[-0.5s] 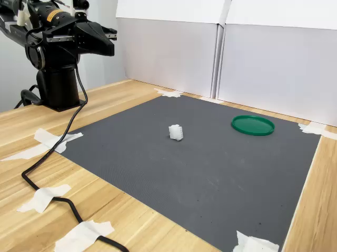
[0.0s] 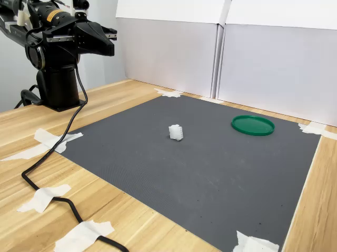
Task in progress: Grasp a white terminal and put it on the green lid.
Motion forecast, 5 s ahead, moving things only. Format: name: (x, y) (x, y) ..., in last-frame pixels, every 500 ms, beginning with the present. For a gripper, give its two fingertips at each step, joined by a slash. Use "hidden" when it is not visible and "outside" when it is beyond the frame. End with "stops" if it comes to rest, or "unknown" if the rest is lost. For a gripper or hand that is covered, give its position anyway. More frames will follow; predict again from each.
black robot gripper: (112, 51)/(114, 49) (113, 59)/(115, 58) (114, 68)/(116, 66) (116, 66)/(118, 65) (128, 76)/(131, 74) (149, 83)/(159, 75) (157, 104)/(171, 91) (161, 130)/(177, 112) (164, 136)/(180, 118) (167, 143)/(182, 124) (170, 144)/(181, 130)

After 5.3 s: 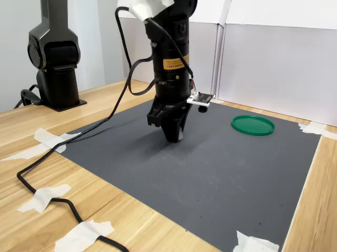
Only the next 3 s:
white terminal: (176, 132) (187, 123) hidden hidden hidden hidden (251, 118)
black robot gripper: (173, 141)/(178, 134) (184, 131)/(188, 125) (241, 109)/(243, 104) (254, 122)/(255, 117) outside outside outside

